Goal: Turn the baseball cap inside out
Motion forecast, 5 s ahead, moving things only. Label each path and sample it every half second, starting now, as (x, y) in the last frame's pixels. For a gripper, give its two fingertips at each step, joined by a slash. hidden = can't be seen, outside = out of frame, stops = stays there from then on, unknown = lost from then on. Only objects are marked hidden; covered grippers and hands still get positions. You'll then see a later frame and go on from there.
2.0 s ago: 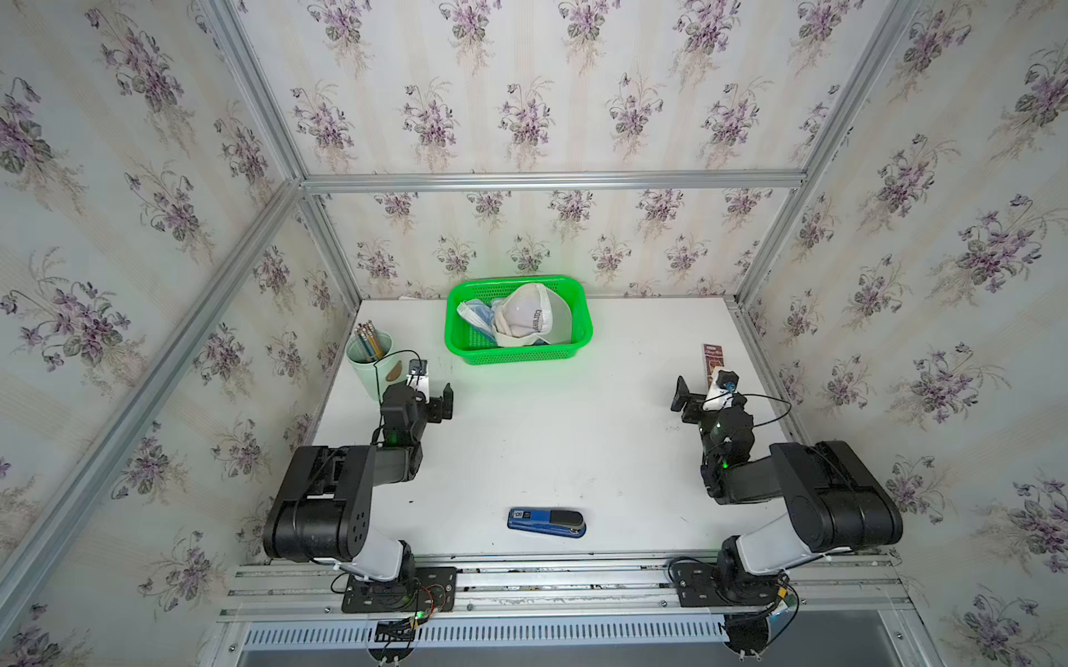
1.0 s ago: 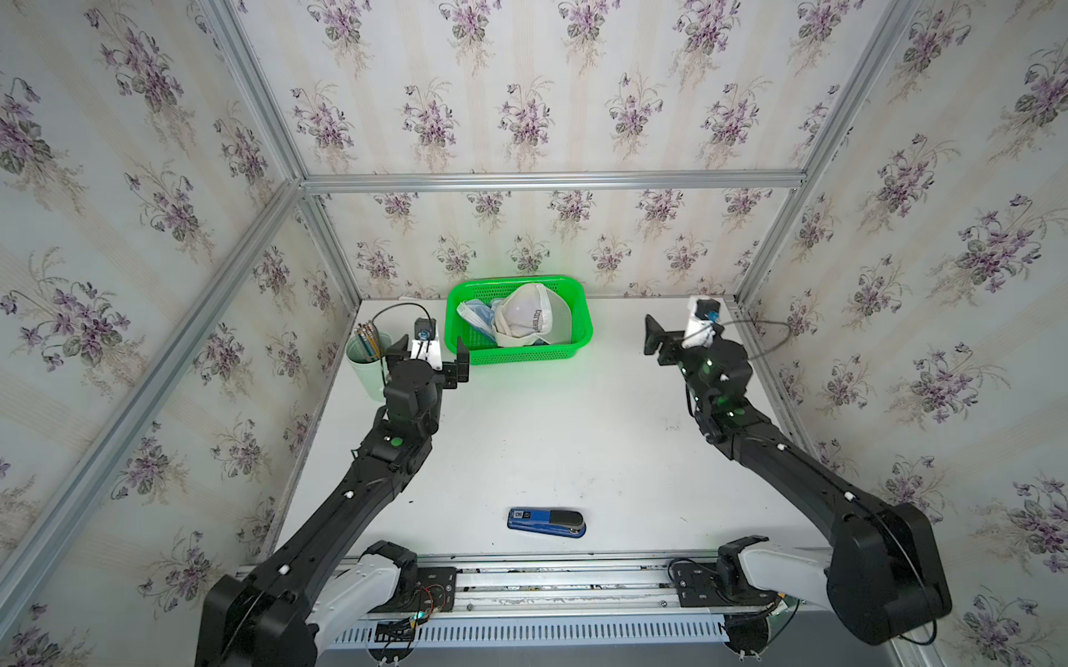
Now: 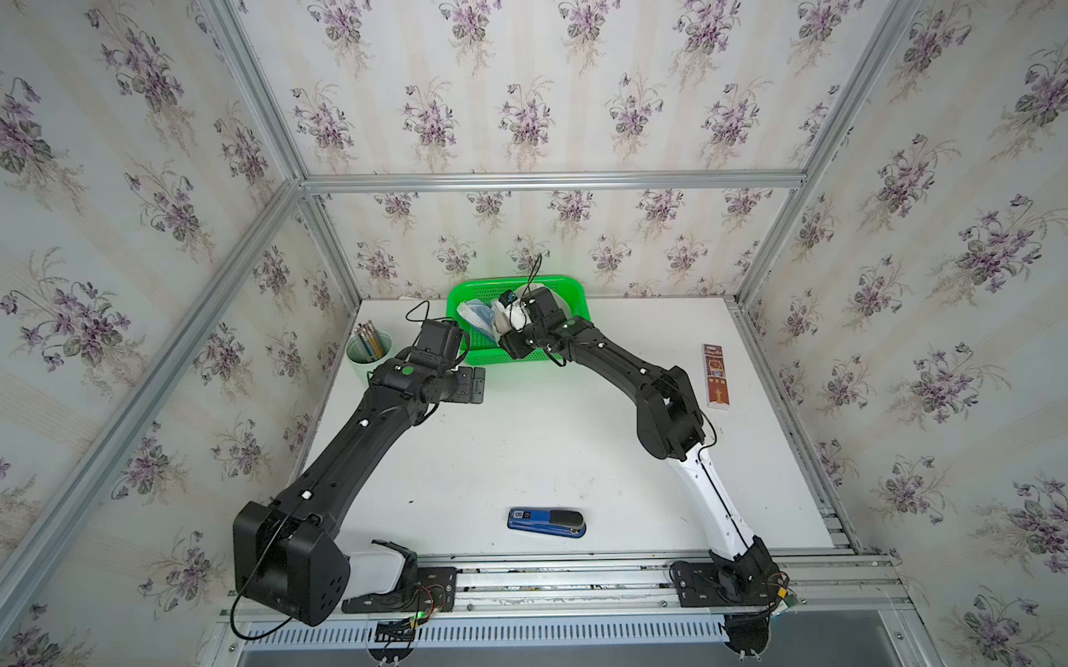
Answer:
cream baseball cap: (532, 315) (532, 314) (531, 319) (575, 376) (610, 429) (610, 432) (611, 428) (610, 424) (598, 419) (581, 413) (570, 405)
robot's left gripper: (434, 381)/(478, 384) (436, 381)/(479, 384) (450, 371)/(490, 364) (501, 405)/(531, 393) (527, 410)/(555, 401) (553, 419)/(569, 416) (567, 422)/(567, 422) (575, 406)/(577, 406) (566, 383)/(567, 384) stops
robot's right gripper: (500, 343)/(517, 331) (509, 338)/(510, 337) (523, 324)/(525, 323) (570, 411)/(571, 409) (560, 412)/(585, 396) (604, 402)/(631, 397) (597, 407)/(622, 401) (578, 416)/(588, 414) (580, 393)/(603, 388) (603, 390)/(631, 385) (593, 381)/(595, 380)

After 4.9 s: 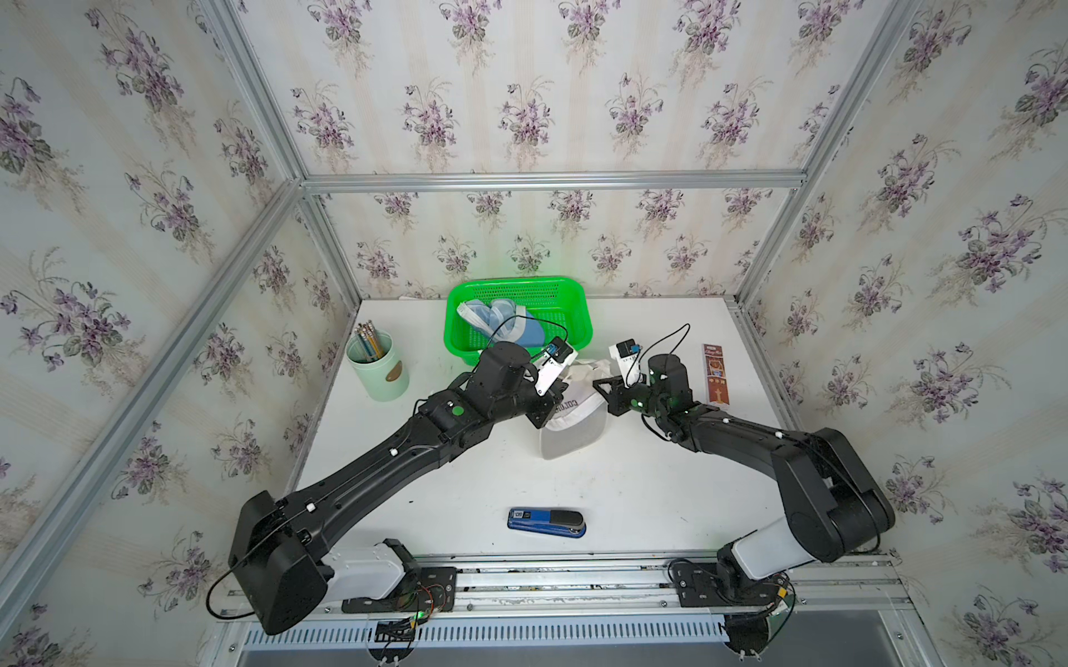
cream baseball cap: (574, 409) (560, 389) (573, 386) (595, 402) (598, 412) (599, 412) (599, 412) (594, 403) (596, 384) (580, 369) (558, 396)
robot's left gripper: (564, 384)/(566, 386) (536, 349)/(558, 357) (489, 346)/(521, 350) (474, 377)/(504, 376) (488, 374)/(517, 372) (492, 369)/(520, 369) (491, 371)/(520, 370) (489, 369)/(517, 369) (474, 366)/(503, 366) (479, 365)/(509, 365) (470, 364)/(500, 363)
robot's right gripper: (594, 384)/(595, 383) (606, 377)/(608, 377) (623, 366)/(625, 365) (581, 427)/(603, 414) (596, 422)/(634, 408) (640, 422)/(670, 436) (634, 422)/(650, 434) (636, 412)/(637, 413) (636, 375)/(637, 376) (630, 362)/(631, 363) (606, 389)/(607, 390)

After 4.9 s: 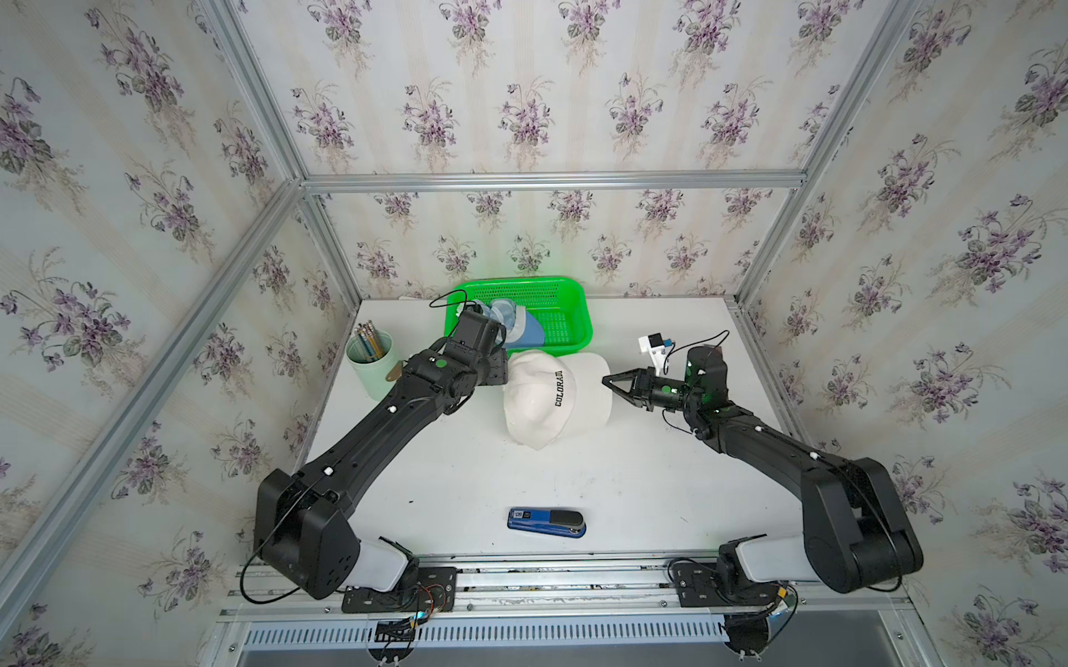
cream baseball cap: (556, 397) (568, 393) (596, 339) (605, 321) (601, 323) (603, 315) stops
robot's left gripper: (470, 364)/(500, 362) (469, 365)/(500, 364) (498, 392)/(526, 400) (592, 391)/(607, 410) (613, 349)/(622, 363) (598, 311)/(605, 323) (572, 297)/(581, 310) (580, 304)/(590, 317) (595, 322)/(602, 336) (602, 301)/(607, 314) (587, 285)/(591, 298)
robot's right gripper: (604, 380)/(605, 381) (616, 398)/(617, 399) (650, 339)/(649, 341) (663, 345)/(662, 347) (658, 346)/(657, 349) (656, 345)/(655, 347) (658, 346)/(657, 348) (659, 345)/(658, 348) (661, 337)/(660, 339) stops

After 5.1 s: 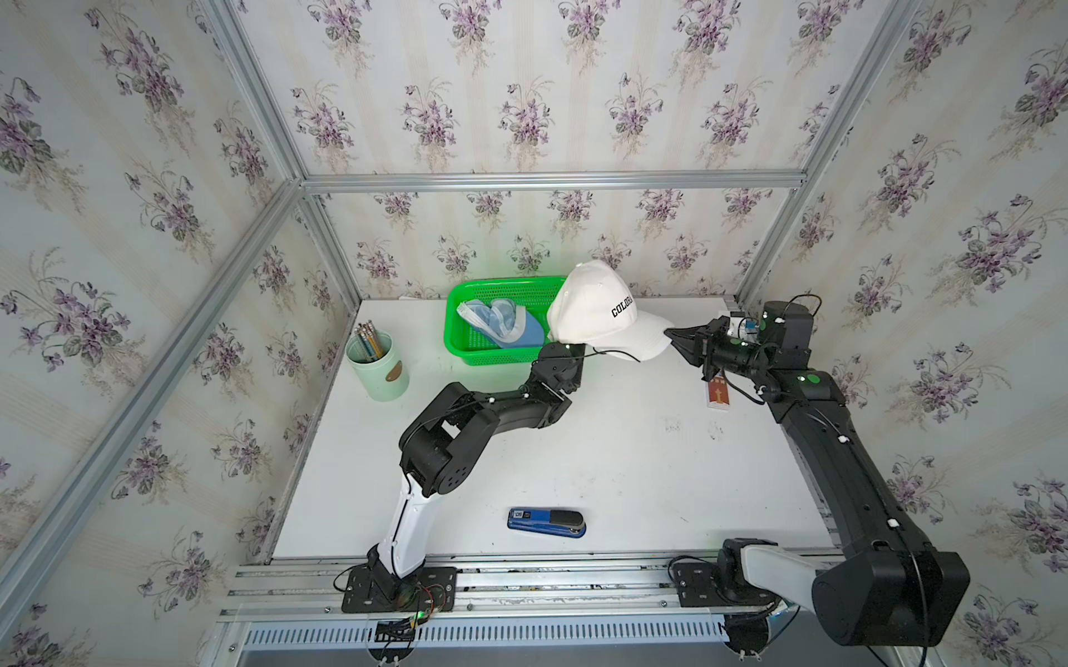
cream baseball cap: (604, 312) (604, 331) (609, 344) (620, 332) (609, 358) (568, 390) (584, 397) (599, 404) (599, 414) stops
robot's left gripper: (579, 280)/(583, 294) (566, 302)/(573, 315) (597, 346)/(604, 361) (586, 372)/(598, 392) (500, 358)/(534, 372) (443, 362)/(480, 363) (451, 358)/(487, 361) (455, 353)/(490, 357) (456, 340)/(492, 343) (455, 315)/(485, 312) (464, 331)/(487, 321)
robot's right gripper: (665, 334)/(665, 337) (664, 337)/(664, 340) (667, 323)/(666, 325) (676, 303)/(676, 305) (658, 323)/(659, 326) (600, 345)/(601, 347) (617, 355)/(618, 357) (630, 363)/(636, 374) (653, 354)/(668, 366) (607, 333)/(628, 338) (603, 340)/(625, 343)

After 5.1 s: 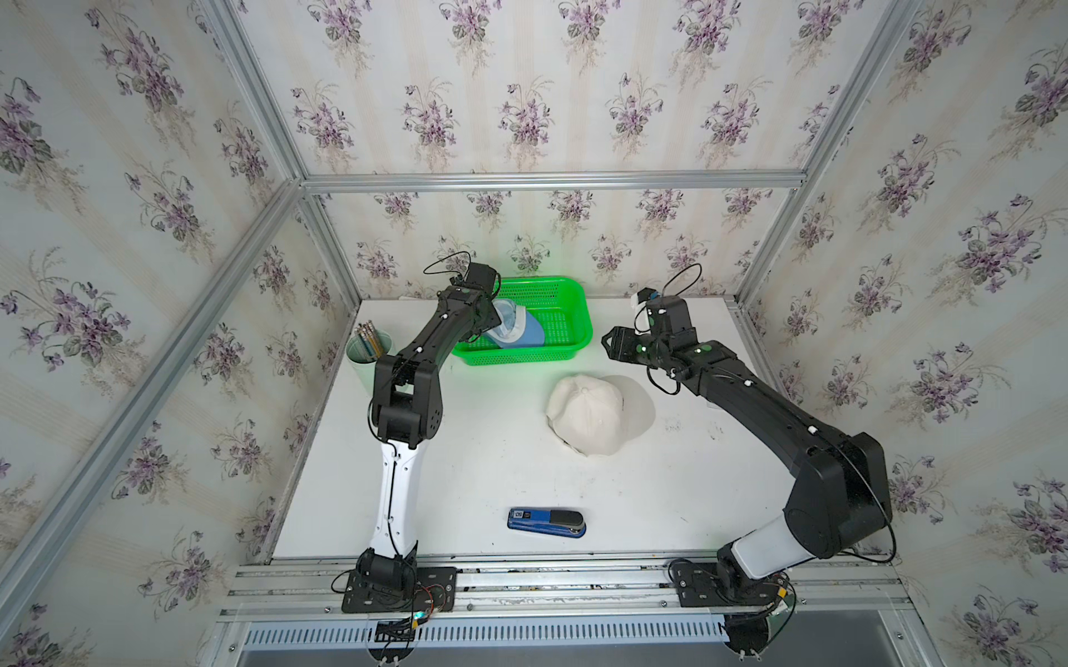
light blue baseball cap: (502, 323) (506, 323) (519, 310) (537, 287) (526, 331) (532, 345) (537, 341) (542, 347) (535, 379) (531, 379) (527, 374)
robot's left gripper: (465, 330)/(487, 320) (474, 326)/(482, 322) (499, 297)/(500, 297) (503, 272)/(505, 272) (499, 314)/(500, 314) (506, 329)/(507, 328) (504, 320)/(523, 316) (467, 350)/(492, 350) (521, 363)/(533, 363) (536, 374)/(556, 372) (476, 352)/(505, 350)
robot's right gripper: (603, 340)/(625, 343) (599, 338)/(620, 341) (600, 338)/(622, 341) (597, 335)/(620, 339) (569, 352)/(583, 355) (558, 350)/(566, 353) (560, 344)/(561, 345) (570, 353)/(572, 352) (555, 364)/(557, 363) stops

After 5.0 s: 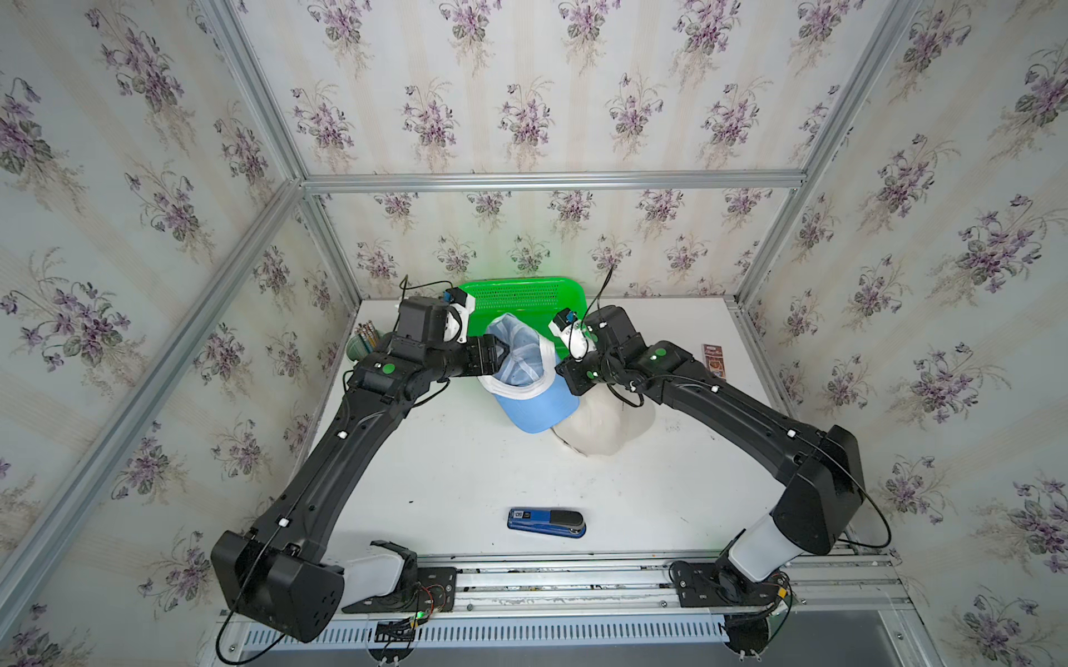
light blue baseball cap: (527, 374) (522, 380) (521, 390) (517, 387) (521, 379) (523, 389) (531, 400) (532, 398) (532, 397) (531, 395) (504, 409)
robot's left gripper: (480, 351)/(509, 349) (438, 390)/(461, 373) (460, 366)/(472, 352) (470, 357)/(472, 352) (482, 336)/(483, 335) (458, 369)/(473, 371) (449, 362)/(472, 360) (479, 379)/(493, 378) (496, 368)/(496, 368) (452, 374)/(454, 374) (473, 355)/(474, 356)
robot's right gripper: (557, 370)/(559, 368) (556, 376)/(558, 374) (554, 385)/(556, 383) (550, 381)/(551, 379) (550, 375)/(552, 373) (556, 380)/(558, 379) (569, 391)/(570, 390) (569, 390)/(570, 389) (568, 387)/(570, 386) (562, 390)/(564, 389) (561, 398)/(577, 389)

